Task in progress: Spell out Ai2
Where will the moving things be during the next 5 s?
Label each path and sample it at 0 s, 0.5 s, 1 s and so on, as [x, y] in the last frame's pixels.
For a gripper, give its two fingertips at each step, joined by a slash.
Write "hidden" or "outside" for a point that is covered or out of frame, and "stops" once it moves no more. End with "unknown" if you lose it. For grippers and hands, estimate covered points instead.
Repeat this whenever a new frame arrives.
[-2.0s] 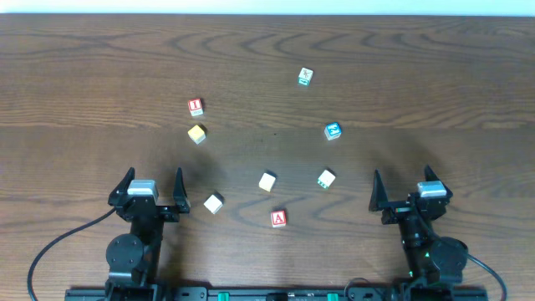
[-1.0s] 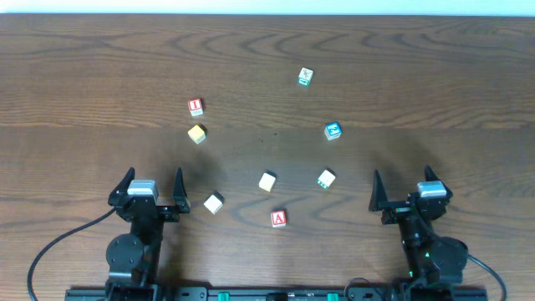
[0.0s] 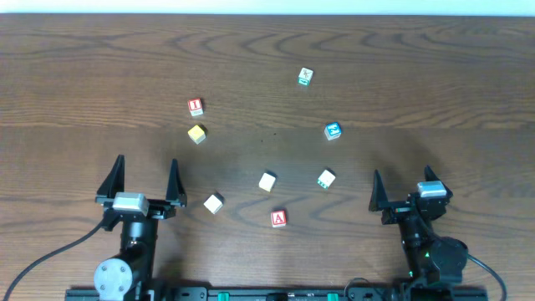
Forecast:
robot's left gripper: [122, 156]/[172, 160] [66, 108]/[141, 120] [139, 72]/[190, 89] [159, 118]/[201, 125] [212, 175]/[252, 181] [263, 209]/[303, 206] [262, 215]/[299, 209] [268, 213]/[295, 210] [272, 215]/[289, 213] [274, 218]/[286, 217] [275, 217]/[285, 217]
robot's right gripper: [378, 172]/[423, 168] [385, 166]/[431, 163] [407, 116]/[456, 124] [336, 145]/[377, 149] [375, 146]/[417, 165] [419, 144]/[456, 172] stops

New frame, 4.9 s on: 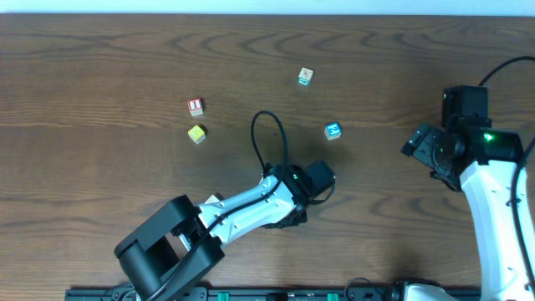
robot's left gripper: [275, 218]/[285, 218] [271, 179]/[281, 181] [231, 118]/[241, 118] [235, 125]/[244, 126] [234, 123]/[249, 125] [201, 110]/[228, 107] [177, 102]/[208, 91] [178, 112]/[208, 101] [186, 112]/[205, 105] [191, 110]/[200, 107] [201, 116]/[210, 114]
robot's right gripper: [417, 147]/[457, 173] [417, 147]/[457, 173] [415, 154]/[455, 179] [410, 158]/[450, 184] stops

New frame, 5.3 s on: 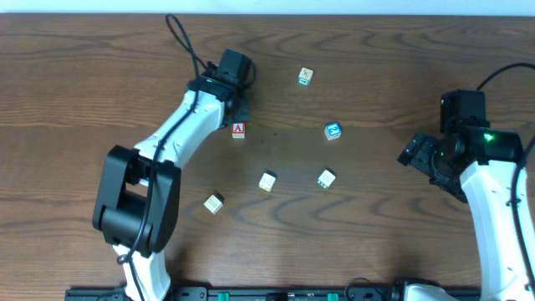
robot's left gripper: [222, 110]/[232, 110] [257, 127]/[267, 128] [265, 129]/[274, 130] [272, 133]/[282, 133] [269, 134]/[285, 135] [248, 124]/[269, 128] [219, 115]/[242, 116] [227, 129]/[250, 131] [232, 130]/[245, 130] [235, 129]/[245, 129] [257, 134]/[267, 136]

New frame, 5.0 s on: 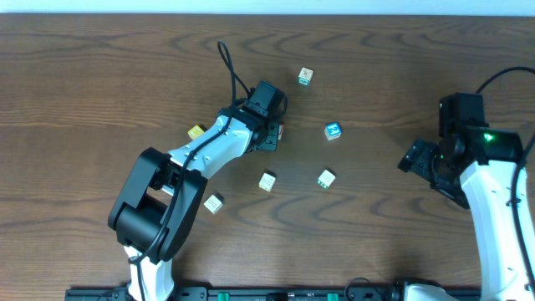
robot's left gripper: [257, 134]/[267, 136] [254, 129]/[266, 131] [252, 130]/[267, 132] [251, 138]/[267, 141] [261, 138]/[277, 141] [243, 138]/[257, 141] [222, 117]/[238, 118] [230, 122]/[246, 123] [237, 124]/[254, 126] [239, 124]/[256, 125] [242, 120]/[259, 122]
robot's right gripper: [412, 166]/[453, 192] [412, 166]/[453, 192] [412, 166]/[453, 192] [412, 166]/[453, 192] [412, 166]/[453, 192] [412, 165]/[453, 191] [412, 166]/[453, 191] [412, 166]/[453, 191] [412, 166]/[453, 192] [412, 167]/[453, 192] [382, 144]/[423, 163]

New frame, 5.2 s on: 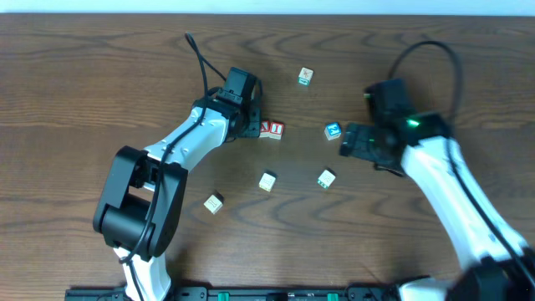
robot's left gripper: [241, 122]/[257, 123] [212, 120]/[232, 119] [202, 122]/[234, 121] [170, 97]/[208, 92] [168, 93]/[206, 87] stops
robot's right gripper: [351, 145]/[392, 157] [320, 138]/[356, 146] [306, 130]/[341, 135] [298, 130]/[333, 135] [296, 129]/[332, 133] [288, 131]/[323, 137] [285, 128]/[320, 135] [284, 127]/[319, 133] [312, 116]/[349, 123] [333, 124]/[365, 145] [335, 118]/[350, 145]

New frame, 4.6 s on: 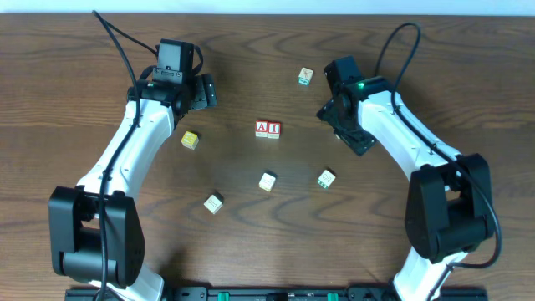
blue number 2 block: [340, 131] hidden [340, 131] [340, 131] hidden [331, 129] hidden hidden hidden hidden [291, 132]
robot's right gripper: [333, 120]/[360, 145] [334, 118]/[348, 145] [341, 119]/[349, 137] [341, 122]/[348, 137] [342, 127]/[346, 134] [323, 128]/[331, 131] [302, 123]/[311, 124] [298, 126]/[306, 126] [295, 130]/[304, 129] [291, 131]/[300, 131] [288, 131]/[303, 131]

